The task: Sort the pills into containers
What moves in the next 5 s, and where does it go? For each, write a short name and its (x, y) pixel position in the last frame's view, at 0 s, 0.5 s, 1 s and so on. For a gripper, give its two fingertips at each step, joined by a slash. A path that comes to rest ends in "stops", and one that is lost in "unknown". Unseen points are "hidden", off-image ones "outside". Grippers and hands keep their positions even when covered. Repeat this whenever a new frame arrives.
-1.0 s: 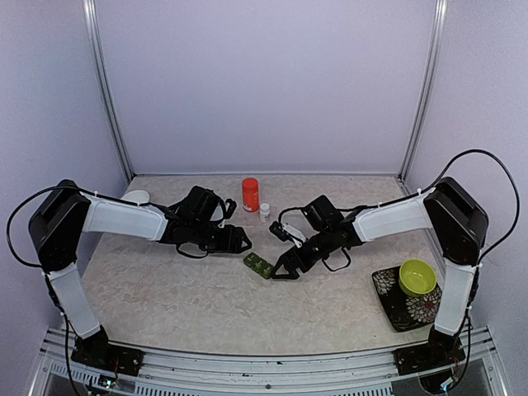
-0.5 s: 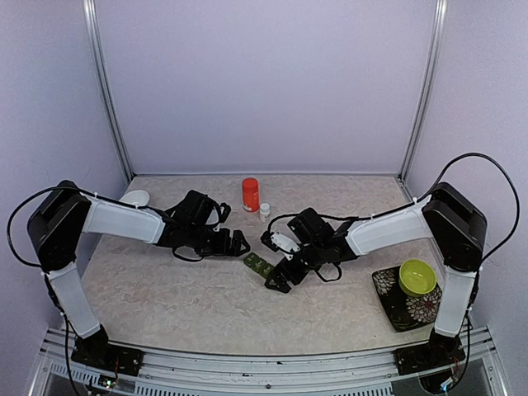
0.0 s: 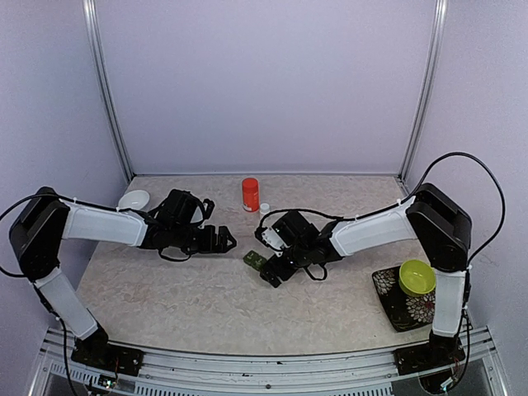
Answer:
green pill organizer: (259, 264) (257, 251) (257, 245) (248, 251) (290, 241) (306, 236) (314, 233) stops
robot's left gripper: (209, 246)/(235, 244) (206, 245)/(232, 243) (201, 239)/(227, 236) (199, 235)/(225, 231) (199, 235)/(225, 231) (198, 234)/(224, 231) (194, 231)/(221, 227) (190, 225)/(216, 221) (162, 199)/(191, 193) (142, 194)/(174, 188) (127, 184)/(160, 179)
robot's right gripper: (263, 276)/(285, 256) (262, 256)/(284, 238) (252, 252)/(264, 241) (237, 255)/(244, 246) (283, 246)/(293, 239) (301, 233)/(320, 229) (296, 232)/(318, 229) (295, 232)/(320, 227) (334, 195)/(363, 187) (379, 180)/(413, 178) (375, 187)/(409, 183)

